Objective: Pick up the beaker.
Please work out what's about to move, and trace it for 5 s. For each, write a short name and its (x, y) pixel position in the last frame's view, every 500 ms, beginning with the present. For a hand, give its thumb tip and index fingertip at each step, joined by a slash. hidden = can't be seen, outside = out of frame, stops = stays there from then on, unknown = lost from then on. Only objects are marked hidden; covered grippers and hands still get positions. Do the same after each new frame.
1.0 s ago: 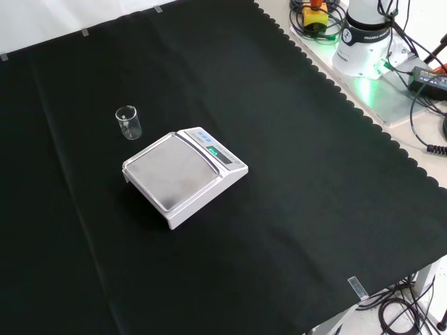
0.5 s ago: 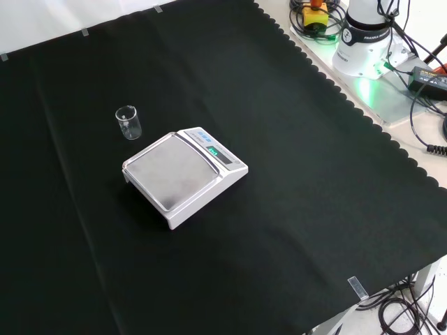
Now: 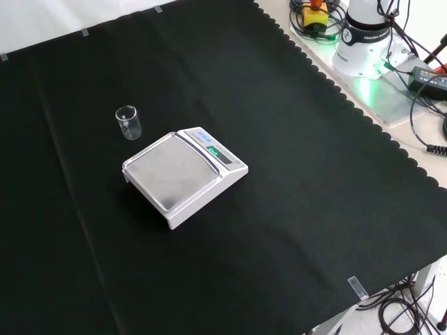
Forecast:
white robot hand: outside outside (177, 13)/(129, 0) (167, 29)/(117, 13) (156, 50)/(103, 33) (144, 75)/(92, 61) (139, 94)/(88, 83) (142, 109)/(94, 102) (145, 117)/(100, 113) (148, 120)/(105, 119) (150, 124)/(111, 126)

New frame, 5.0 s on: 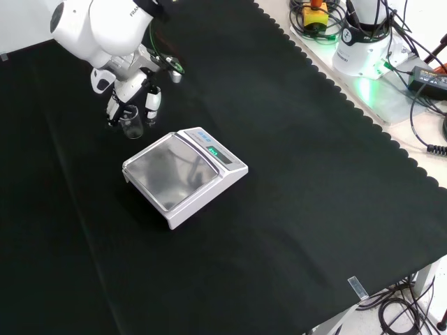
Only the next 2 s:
clear glass beaker: (131, 122) (132, 121) (132, 116) (131, 103) (131, 94)
white robot hand: (150, 124)/(111, 126) (146, 122)/(113, 122) (143, 117)/(113, 116) (143, 104)/(110, 101) (145, 95)/(110, 91)

